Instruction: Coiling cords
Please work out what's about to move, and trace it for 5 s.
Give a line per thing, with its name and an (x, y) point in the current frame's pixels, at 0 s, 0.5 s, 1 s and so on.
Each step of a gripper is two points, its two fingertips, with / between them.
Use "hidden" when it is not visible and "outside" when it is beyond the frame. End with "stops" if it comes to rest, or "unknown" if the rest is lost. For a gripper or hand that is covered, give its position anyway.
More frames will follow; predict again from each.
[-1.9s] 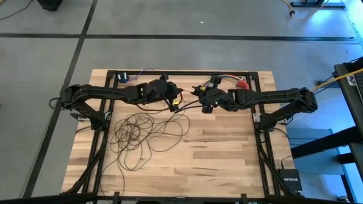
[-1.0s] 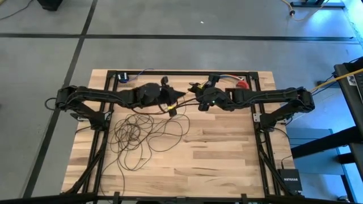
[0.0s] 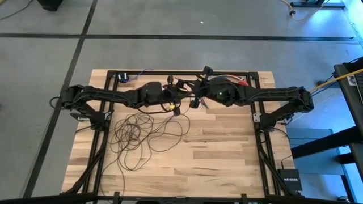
small black spool: (180, 83) (182, 80) (184, 77) (188, 86) (195, 90) (191, 87) (182, 84) (180, 81) (183, 81) stops
robot's left gripper: (191, 94)/(191, 94) (186, 91)/(186, 91) (186, 90)/(186, 91) (178, 83)/(178, 83) (178, 87)/(178, 87) (184, 92)/(184, 93) (187, 94)/(187, 94) (187, 91)/(187, 91) (186, 89)/(186, 89) (186, 94)/(186, 94) (186, 92)/(187, 95)
robot's right gripper: (185, 81)/(185, 81) (188, 76)/(188, 76) (189, 75)/(189, 75) (192, 87)/(192, 86) (201, 89)/(201, 88) (197, 84)/(197, 83) (186, 81)/(186, 81) (185, 78)/(185, 77) (190, 79)/(190, 79) stops

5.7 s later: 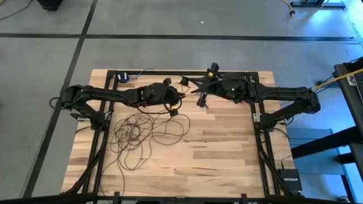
small black spool: (185, 81) (188, 87) (194, 91) (196, 92) (196, 91) (184, 87) (180, 83) (180, 80) (185, 80) stops
robot's left gripper: (185, 94)/(185, 95) (175, 85)/(175, 85) (174, 87)/(174, 88) (178, 100)/(178, 100) (183, 101)/(183, 101) (188, 102)/(188, 102) (189, 104)/(189, 104) (184, 95)/(184, 95) (182, 94)/(183, 95) (182, 95)/(183, 100) (183, 97)/(184, 102)
robot's right gripper: (189, 79)/(189, 79) (190, 86)/(191, 86) (199, 92)/(199, 92) (203, 88)/(203, 88) (200, 89)/(200, 89) (189, 85)/(189, 85) (185, 80)/(185, 80) (186, 77)/(186, 77) (190, 77)/(190, 77) stops

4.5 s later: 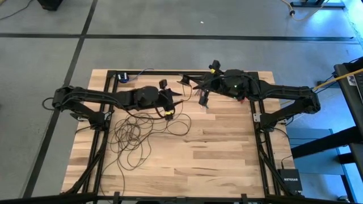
small black spool: (185, 80) (185, 80) (185, 80) (184, 81) (185, 85) (191, 89) (192, 90) (193, 90) (181, 85) (177, 83) (176, 81)
robot's left gripper: (182, 95)/(183, 100) (183, 97)/(184, 102) (185, 99)/(185, 103) (183, 99)/(183, 100) (177, 91)/(177, 91) (174, 91)/(174, 91) (168, 87)/(168, 87) (175, 94)/(175, 95) (184, 102)/(184, 102) (185, 97)/(185, 97) (186, 95)/(186, 95)
robot's right gripper: (190, 78)/(190, 78) (190, 78)/(190, 78) (190, 78)/(190, 78) (189, 78)/(190, 78) (188, 81)/(188, 81) (197, 91)/(197, 91) (199, 96)/(199, 96) (200, 90)/(200, 89) (185, 81)/(185, 81) (182, 79)/(182, 79) (182, 78)/(182, 78)

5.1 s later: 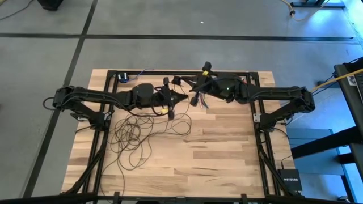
small black spool: (176, 80) (175, 80) (182, 80) (184, 79) (183, 77) (184, 75) (185, 73) (186, 79) (191, 91) (195, 95) (196, 95)
robot's left gripper: (188, 97)/(188, 98) (191, 92)/(192, 92) (184, 89)/(184, 89) (183, 89)/(183, 90) (183, 89)/(183, 90) (183, 89)/(183, 90) (183, 89)/(183, 89) (181, 89)/(181, 89) (171, 84)/(171, 84) (165, 82)/(165, 82) (167, 85)/(167, 85)
robot's right gripper: (181, 78)/(181, 78) (179, 79)/(179, 79) (188, 79)/(188, 79) (189, 77)/(189, 77) (189, 75)/(189, 75) (189, 74)/(189, 74) (189, 73)/(189, 73) (190, 75)/(190, 75) (196, 91)/(196, 91) (192, 91)/(193, 91) (199, 93)/(199, 93)

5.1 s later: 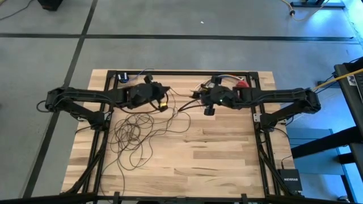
small black spool: (196, 95) (197, 92) (193, 83) (192, 89) (191, 95) (190, 98) (189, 101) stops
robot's left gripper: (170, 87)/(170, 87) (172, 89)/(172, 89) (175, 96)/(175, 96) (181, 90)/(182, 94) (180, 88)/(181, 93) (184, 94)/(185, 99) (185, 96)/(186, 101) (184, 96)/(185, 101) (186, 96)/(186, 101) stops
robot's right gripper: (200, 92)/(200, 92) (200, 90)/(200, 90) (196, 82)/(196, 81) (194, 79)/(194, 79) (196, 89)/(196, 89) (193, 98)/(193, 98) (192, 100)/(192, 99) (192, 102)/(192, 102) (191, 101)/(191, 101) (191, 102)/(191, 100) (197, 96)/(198, 90)

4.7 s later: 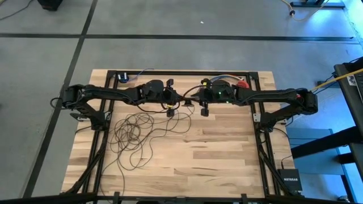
small black spool: (188, 103) (189, 102) (192, 98) (194, 95) (195, 90) (194, 88) (193, 87) (193, 86) (191, 86) (188, 87) (185, 87)
robot's left gripper: (186, 99)/(186, 99) (186, 98)/(186, 99) (189, 95)/(189, 95) (190, 91)/(190, 91) (190, 86)/(190, 86) (190, 85)/(190, 85) (190, 85)/(190, 85) (191, 87)/(191, 87) (187, 81)/(187, 81) (186, 80)/(186, 80) (187, 84)/(187, 84)
robot's right gripper: (190, 100)/(191, 97) (204, 98)/(205, 92) (202, 104)/(203, 99) (197, 105)/(198, 100) (191, 101)/(194, 97) (192, 100)/(195, 96) (191, 99)/(191, 98) (182, 99)/(182, 98) (181, 101)/(181, 100) (178, 103)/(178, 103) (186, 100)/(186, 100)

